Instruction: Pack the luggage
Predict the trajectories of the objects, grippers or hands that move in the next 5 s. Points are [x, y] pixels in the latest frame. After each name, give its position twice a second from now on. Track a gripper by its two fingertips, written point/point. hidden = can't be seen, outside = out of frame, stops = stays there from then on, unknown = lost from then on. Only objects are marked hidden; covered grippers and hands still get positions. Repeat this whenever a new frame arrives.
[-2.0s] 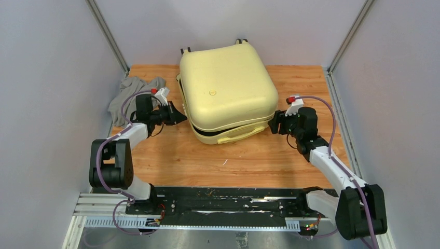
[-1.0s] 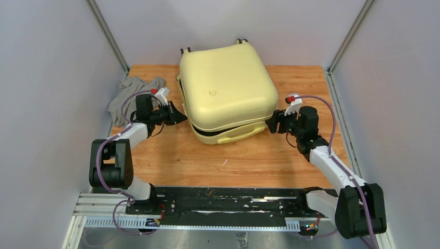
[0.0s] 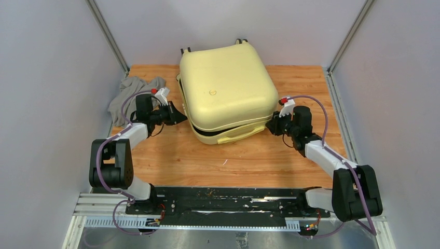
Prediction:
robot's left gripper: [187, 117]/[187, 117] [187, 118]/[187, 118] [187, 118]/[187, 118] [188, 119]/[188, 119] [187, 122]/[187, 122] [187, 127]/[187, 127] [188, 117]/[189, 117] [187, 116]/[188, 116] [187, 117]/[188, 117] [187, 117]/[188, 117] [193, 123]/[193, 123]
robot's right gripper: [267, 123]/[269, 123] [271, 120]/[271, 120] [271, 120]/[271, 120] [264, 122]/[264, 122] [260, 124]/[260, 124] [247, 129]/[250, 128] [264, 133]/[278, 131] [261, 128]/[271, 126] [264, 126]/[270, 124] stops

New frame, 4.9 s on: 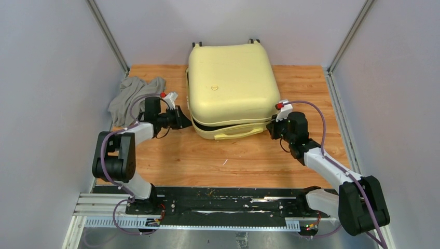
pale yellow hard-shell suitcase: [233, 91] [233, 91] [233, 90] [238, 91] [243, 92] stops
robot's left gripper: [193, 123]/[193, 123] [194, 122]/[194, 122] [196, 127]/[196, 127] [206, 129]/[206, 129] [195, 121]/[198, 121] [202, 110]/[205, 111] [202, 100]/[206, 101] [209, 92]/[212, 93] [203, 109]/[206, 110] [208, 117]/[211, 119] [208, 118]/[211, 122]
robot's right gripper: [267, 125]/[267, 125] [265, 125]/[265, 125] [261, 126]/[261, 126] [245, 124]/[245, 124] [265, 118]/[274, 117] [280, 117]/[294, 118] [259, 116]/[275, 115] [242, 129]/[256, 129] [241, 125]/[255, 127] [240, 121]/[253, 123] [240, 121]/[253, 127]

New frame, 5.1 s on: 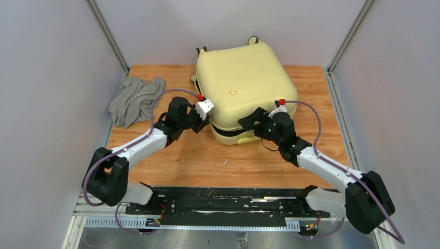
pale yellow hard-shell suitcase: [245, 92] [246, 92] [251, 92] [254, 93] [254, 93] [254, 93] [246, 96] [226, 102] [223, 104] stops
robot's left gripper: [207, 118]/[210, 122] [209, 118]/[213, 120] [218, 110]/[221, 113] [184, 63]/[191, 64] [195, 68]/[204, 62] [203, 60]/[207, 52] [198, 67]/[201, 58] [184, 66]/[186, 59] [178, 72]/[178, 65] [177, 69]/[176, 62] [180, 61]/[179, 56]
robot's right gripper: [239, 120]/[251, 126] [238, 114]/[248, 118] [226, 122]/[240, 119] [266, 112]/[285, 114] [322, 97]/[336, 111] [307, 82]/[318, 95] [286, 71]/[296, 81] [256, 72]/[267, 78] [259, 82]/[273, 87] [274, 126]/[290, 133] [259, 139]/[273, 139]

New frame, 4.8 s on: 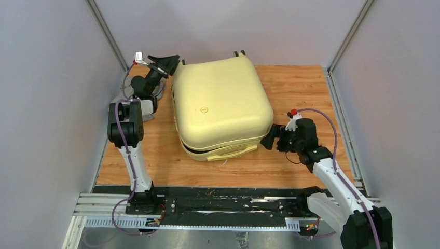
robot's left gripper: [180, 62]/[179, 56] [174, 74]/[177, 67] [183, 71]/[184, 64] [186, 65]/[186, 59] [188, 62]/[187, 58] [187, 61]/[186, 58] [192, 54]/[192, 52] [186, 57]/[188, 52] [167, 60]/[183, 63] [159, 57]/[175, 70] [170, 63]/[183, 66]
robot's right gripper: [262, 141]/[277, 142] [259, 139]/[272, 138] [257, 140]/[267, 138] [257, 142]/[266, 140] [259, 143]/[265, 142] [259, 143]/[263, 143] [260, 144]/[260, 143] [260, 144]/[260, 144] [257, 143]/[264, 142] [259, 137]/[275, 136] [259, 140]/[275, 140]

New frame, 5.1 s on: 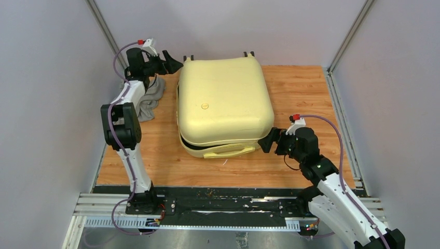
pale yellow hard-shell suitcase: [225, 107] [225, 107] [225, 107] [226, 107] [226, 107] [226, 107] [224, 106] [224, 106] [224, 106] [223, 105] [215, 106]
robot's left gripper: [172, 65]/[183, 64] [182, 67]/[188, 60] [191, 62]/[195, 54] [190, 56]/[191, 53] [191, 52]/[191, 52] [190, 53]/[190, 53] [188, 53]/[188, 53] stops
robot's right gripper: [259, 141]/[276, 141] [259, 142]/[275, 142] [257, 145]/[273, 144] [257, 145]/[270, 144] [257, 143]/[265, 142] [256, 144]/[259, 143] [255, 146]/[255, 146] [255, 145]/[262, 144] [257, 143]/[258, 143] [256, 143]/[256, 143] [240, 151]/[240, 151]

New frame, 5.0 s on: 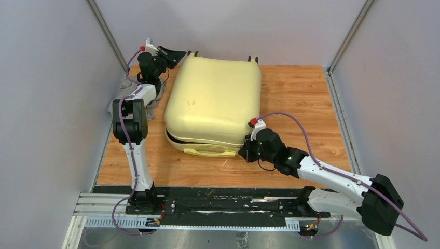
pale yellow hard-shell suitcase: [214, 106] [212, 104] [212, 103] [215, 102] [220, 102] [222, 101] [222, 99] [222, 97] [225, 97] stops
robot's left gripper: [185, 52]/[185, 52] [182, 52]/[182, 51] [163, 66]/[171, 58] [159, 108]/[169, 101] [170, 104]/[177, 98] [179, 94]/[183, 91] [191, 95]/[194, 94] [171, 91]/[176, 87] [157, 98]/[165, 93] [169, 104]/[176, 101] [190, 120]/[196, 120]
robot's right gripper: [239, 152]/[239, 152] [227, 151]/[227, 151] [240, 147]/[240, 147] [248, 143]/[248, 143] [251, 143]/[251, 143] [240, 146]/[240, 146] [227, 143]/[227, 143] [225, 137]/[235, 137] [254, 137]/[262, 139] [269, 98]/[276, 103] [256, 60]/[266, 64]

